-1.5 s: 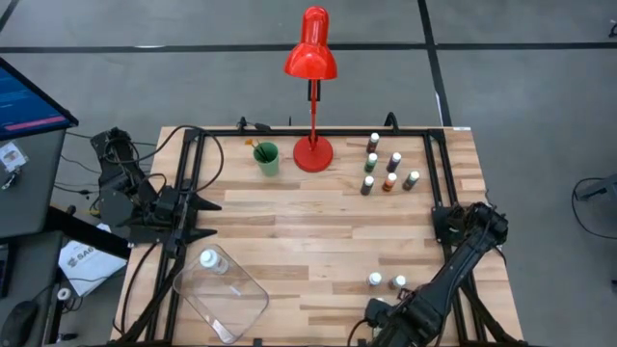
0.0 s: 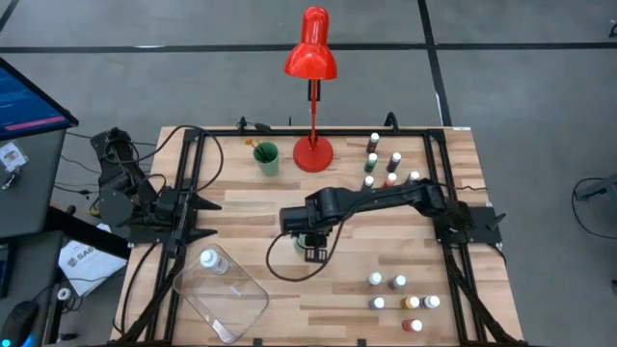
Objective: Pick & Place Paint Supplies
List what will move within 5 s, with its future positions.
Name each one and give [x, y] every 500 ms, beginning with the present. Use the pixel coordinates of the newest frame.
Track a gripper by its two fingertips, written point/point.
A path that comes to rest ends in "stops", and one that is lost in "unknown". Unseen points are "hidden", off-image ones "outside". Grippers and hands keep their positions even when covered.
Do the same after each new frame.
large light green paint bottle: [302, 242] [298, 241] [295, 241] [291, 240] [291, 240] [291, 240] [291, 241] [290, 241] [269, 252] [231, 270] [226, 272]
robot's left gripper: [222, 209]/[217, 231] [222, 208]/[218, 230] [233, 201]/[233, 223] [279, 212]/[275, 233] [298, 223]/[293, 243] [300, 227]/[296, 246] [297, 231]/[294, 242] [296, 233]/[295, 240] [266, 234]/[262, 241] [225, 256]/[219, 263] [230, 262]/[225, 269]
robot's right gripper: [313, 239]/[314, 232] [308, 241]/[309, 230] [311, 242]/[314, 227] [324, 242]/[325, 225] [350, 232]/[352, 214] [354, 241]/[356, 222] [355, 244]/[357, 225] [355, 244]/[357, 225] [356, 243]/[358, 224] [352, 232]/[355, 214] [348, 225]/[352, 207]

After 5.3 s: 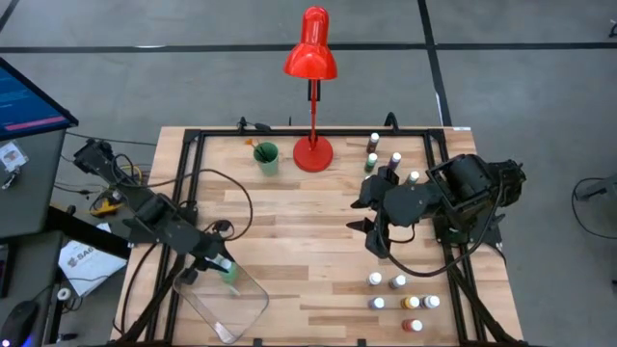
small black paint bottle with white label: [373, 280] [373, 280] [373, 280] [373, 280] hidden hidden hidden hidden hidden hidden [338, 239]
robot's left gripper: [232, 264]/[228, 272] [235, 261]/[230, 269] [236, 259]/[229, 271] [231, 249]/[224, 262] [242, 217]/[239, 233] [276, 208]/[275, 222] [276, 206]/[273, 222] [273, 203]/[269, 220] [271, 202]/[267, 219] [270, 202]/[266, 218] [259, 199]/[255, 215]
robot's right gripper: [348, 223]/[352, 206] [348, 224]/[352, 206] [348, 224]/[352, 206] [353, 222]/[358, 205] [360, 253]/[368, 239] [387, 271]/[393, 258] [381, 283]/[387, 266] [376, 286]/[382, 268] [373, 284]/[379, 269] [372, 276]/[374, 269] [342, 240]/[344, 233]

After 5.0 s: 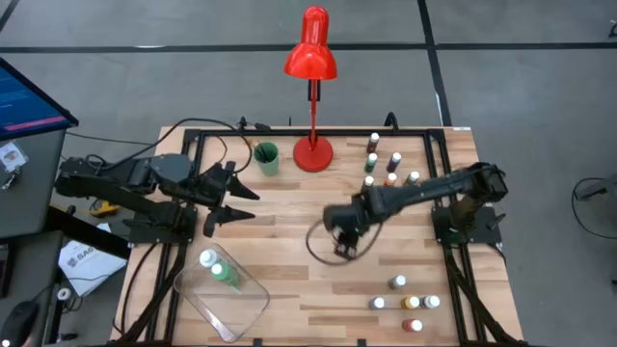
small black paint bottle with white label: [338, 239] [312, 215] [286, 223] hidden hidden [291, 236] stops
robot's left gripper: [259, 199]/[255, 215] [253, 196]/[248, 212] [247, 197]/[242, 212] [245, 195]/[239, 211] [245, 196]/[240, 211] [270, 207]/[269, 222] [291, 229]/[286, 245] [296, 227]/[292, 244] [297, 227]/[293, 243] [298, 228]/[294, 243] [295, 232]/[294, 239]
robot's right gripper: [342, 240]/[344, 233] [317, 214]/[320, 208] [291, 225]/[292, 218] [293, 235]/[294, 228] [291, 239]/[293, 228] [318, 227]/[322, 212] [332, 230]/[337, 215] [333, 234]/[338, 219] stops

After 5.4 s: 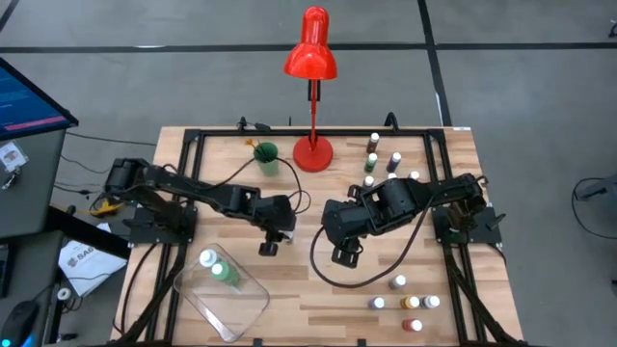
small black paint bottle with white label: [288, 236] [255, 243] [210, 276] [191, 286] [200, 285] [204, 286] [208, 285] [210, 284] [212, 283] [215, 280] [217, 279]
robot's left gripper: [292, 231]/[290, 237] [257, 234]/[254, 241] [209, 265]/[203, 271] [195, 281]/[190, 289] [202, 284]/[198, 292] [205, 281]/[202, 289] [209, 282]/[206, 290] [212, 280]/[209, 288] [215, 279]/[212, 287] [217, 276]/[215, 284] [217, 274]/[215, 283]

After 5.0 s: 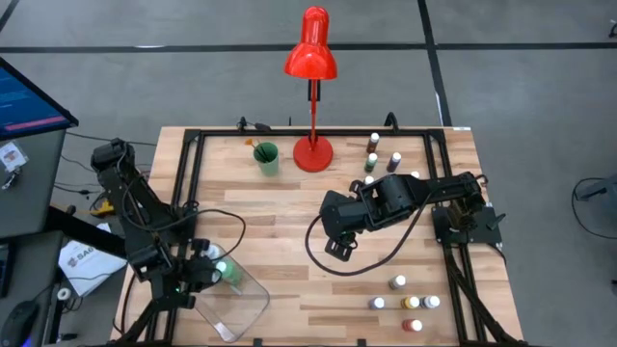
robot's left gripper: [217, 274]/[215, 283] [217, 274]/[215, 283] [217, 274]/[215, 284] [215, 276]/[212, 288] [207, 278]/[202, 289] [212, 259]/[206, 269] [221, 205]/[217, 218] [226, 198]/[224, 212] stops
robot's right gripper: [332, 228]/[336, 218] [332, 228]/[336, 218] [332, 228]/[336, 218] [332, 228]/[336, 218] [331, 226]/[336, 215] [327, 201]/[335, 191] [358, 193]/[369, 181] [365, 187]/[376, 177] [363, 186]/[373, 177] [363, 186]/[371, 178] [363, 186]/[368, 182]

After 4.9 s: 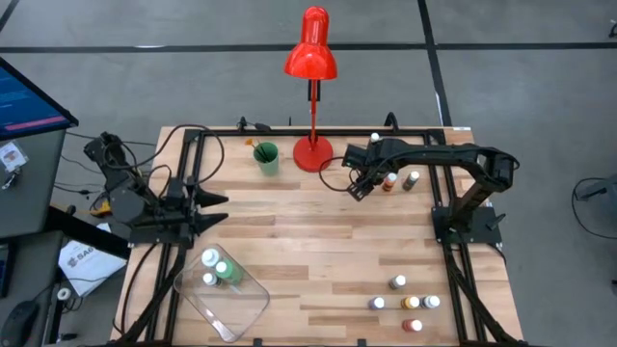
robot's right gripper: [365, 185]/[369, 181] [332, 194]/[336, 189] [299, 215]/[303, 208] [294, 223]/[297, 216] [293, 225]/[297, 212] [323, 179]/[330, 166] [357, 163]/[366, 152] [364, 163]/[374, 153] [364, 161]/[373, 152] [367, 166]/[376, 157] [368, 166]/[372, 160]

